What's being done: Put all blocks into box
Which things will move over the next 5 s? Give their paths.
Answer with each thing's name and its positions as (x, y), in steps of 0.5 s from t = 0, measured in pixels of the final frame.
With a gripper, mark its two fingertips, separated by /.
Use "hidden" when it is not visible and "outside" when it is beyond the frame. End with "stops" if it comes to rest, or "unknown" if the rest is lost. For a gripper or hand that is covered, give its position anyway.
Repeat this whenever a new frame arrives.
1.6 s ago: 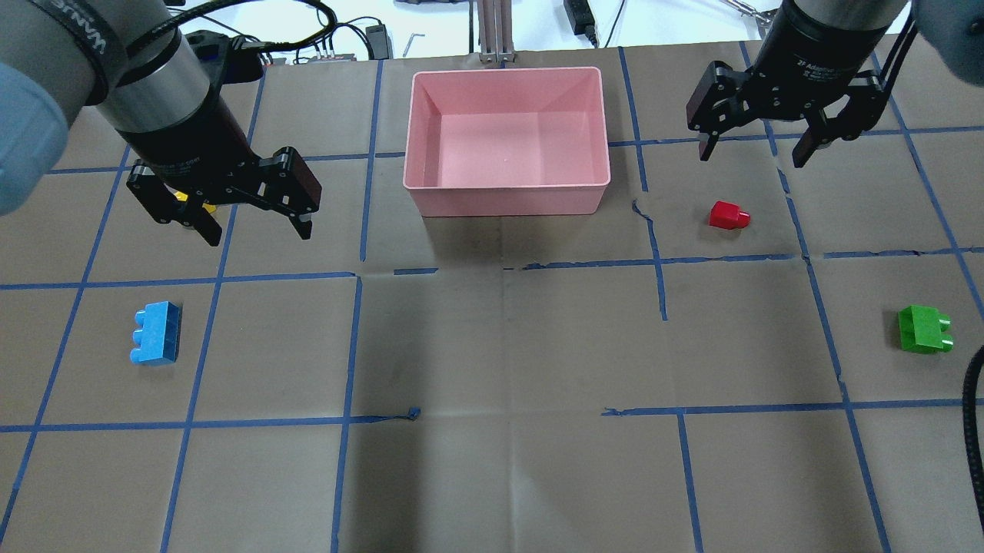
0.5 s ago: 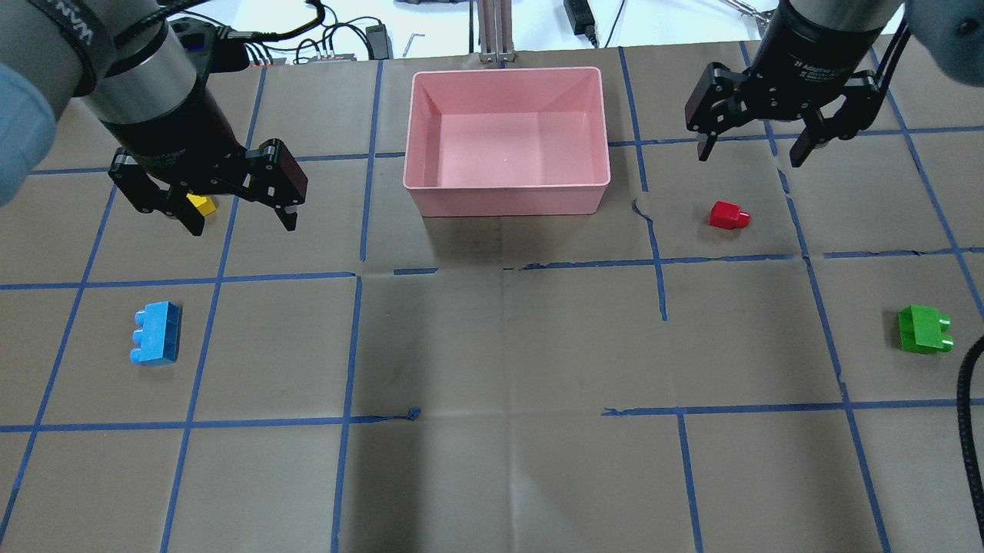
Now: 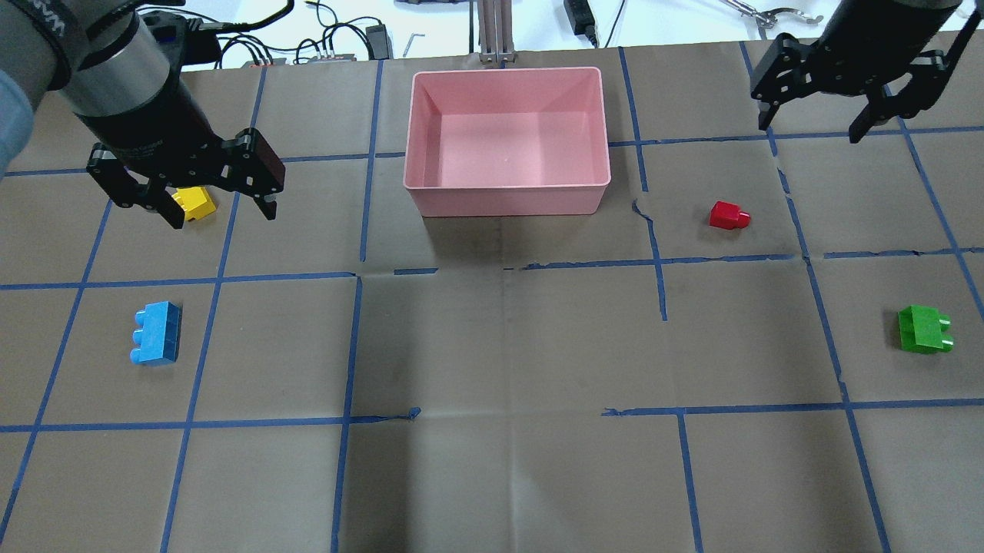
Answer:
blue block: (155, 333) (155, 333) (155, 333) (155, 333) (155, 333) (155, 333) (155, 333) (155, 333) (155, 333) (151, 345) (152, 311)
green block: (924, 329) (924, 329) (924, 329) (924, 329) (924, 329) (924, 329) (924, 329) (924, 329) (924, 329) (931, 332) (943, 319)
robot's left gripper: (186, 223)/(269, 214) (72, 241)/(156, 226) (29, 270)/(95, 255) (34, 296)/(94, 284) (87, 295)/(141, 282) (117, 304)/(170, 291) (124, 320)/(177, 307) (131, 329)/(182, 316) (137, 330)/(183, 319) (143, 339)/(178, 331) (137, 303)/(173, 294)
robot's right gripper: (766, 126)/(850, 137) (918, 130)/outside outside outside (957, 283)/outside (922, 306)/outside (904, 320)/(965, 340) (904, 328)/(966, 346) (905, 328)/(966, 346) (909, 327)/(960, 341) (921, 316)/(962, 327)

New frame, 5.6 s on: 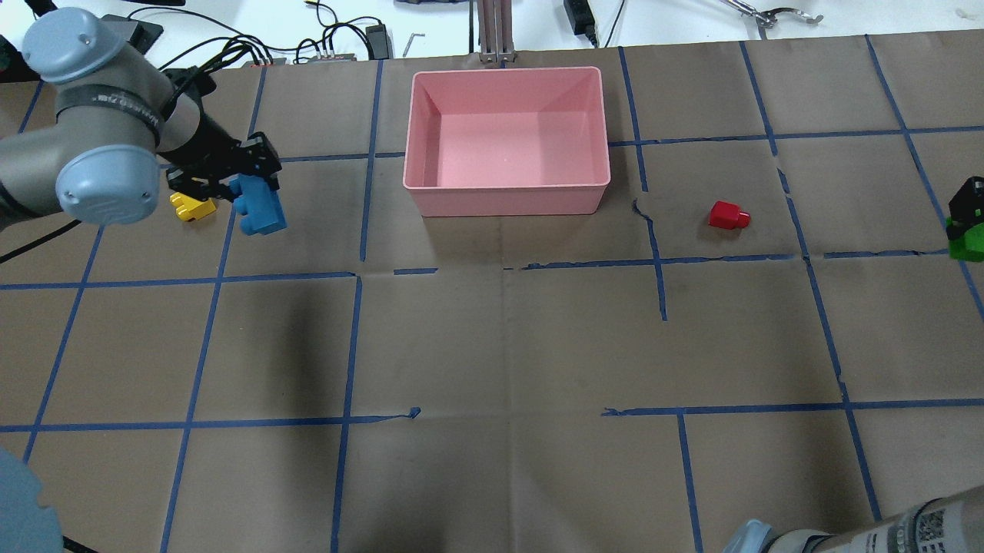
blue block: (258, 204) (336, 185) (414, 166) (475, 150) stops
green block: (972, 240) (922, 199) (871, 158) (818, 123) (744, 110) (634, 89) (554, 108) (525, 148) (518, 160) stops
yellow block: (192, 200) (192, 200) (192, 200) (192, 200) (192, 200) (192, 200) (192, 200) (192, 200) (192, 197) (191, 194) (248, 171)
robot's left gripper: (241, 203)/(275, 188) (386, 123)/(414, 100) (458, 121)/(486, 95) (442, 125)/(484, 92) (313, 142)/(363, 121) (173, 192)/(223, 170) (145, 205)/(190, 178) (155, 210)/(199, 183) (168, 217)/(208, 191) (177, 212)/(205, 194) (201, 184)/(227, 163)
robot's right gripper: (952, 236)/outside (935, 158)/(982, 162) (871, 138)/(919, 139) (787, 122)/(832, 122) (728, 114)/(772, 115) (617, 89)/(657, 89) (533, 113)/(569, 114) (501, 136)/(544, 136) (517, 116)/(570, 117) (608, 64)/(668, 66) (719, 69)/(783, 67)

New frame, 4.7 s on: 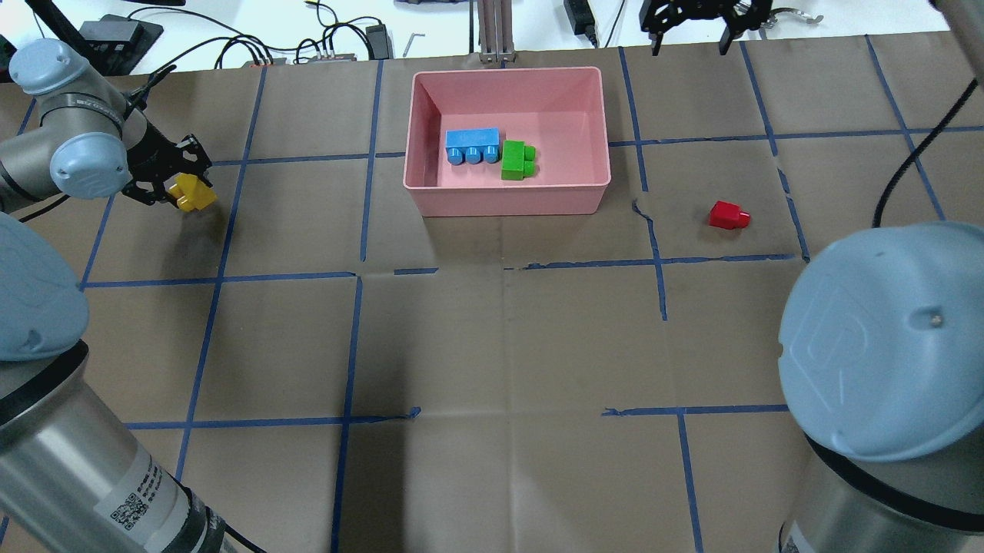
yellow block: (191, 192) (289, 157) (394, 128) (500, 122) (519, 132) stops
red block: (729, 215) (729, 215) (729, 215) (729, 215) (729, 215) (729, 215) (729, 215) (729, 211) (731, 170) (735, 113) (707, 70)
robot's left gripper: (181, 203)/(208, 185) (245, 168)/(269, 144) (392, 144)/(407, 114) (492, 138)/(502, 107) (482, 141)/(502, 97) (379, 134)/(419, 103) (298, 131)/(350, 119) (265, 139)/(322, 137) (277, 156)/(344, 154) (277, 168)/(351, 169) (258, 179)/(335, 179)
robot's right gripper: (659, 55)/(721, 55) (743, 91)/(804, 85) (755, 137)/(808, 123) (746, 185)/(785, 161) (732, 223)/(762, 190) (724, 237)/(754, 204) (725, 233)/(748, 207) (730, 223)/(742, 210) (737, 201)/(749, 188) (762, 118)/(779, 107) (698, 75)/(720, 71)

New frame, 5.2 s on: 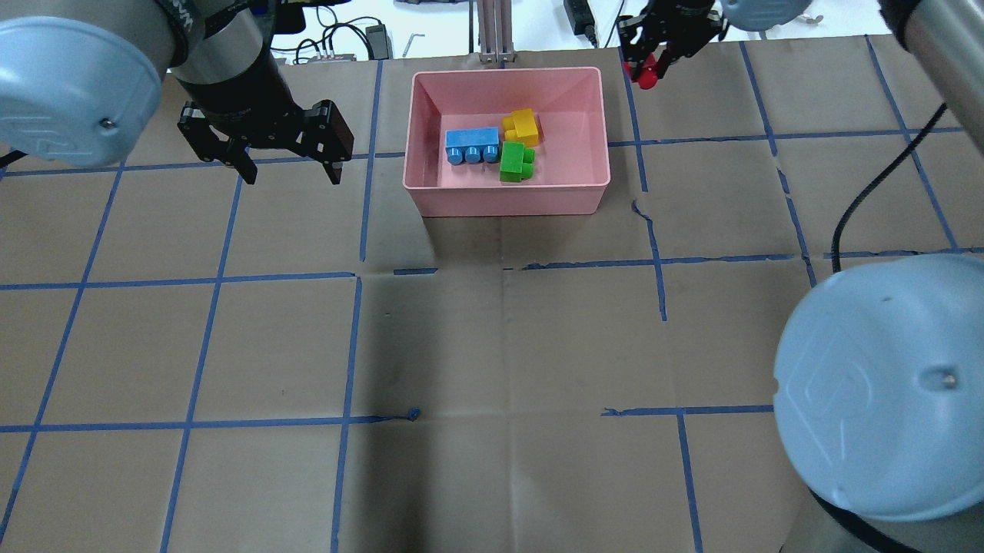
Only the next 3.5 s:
red block: (646, 71) (614, 107) (583, 144) (569, 160) stops
robot's right gripper: (632, 78)/(654, 76) (526, 119)/(547, 119) (498, 131)/(539, 131) (526, 112)/(580, 110) (633, 80)/(695, 81) (683, 112)/(757, 113) (694, 135)/(776, 136) (694, 139)/(775, 141)

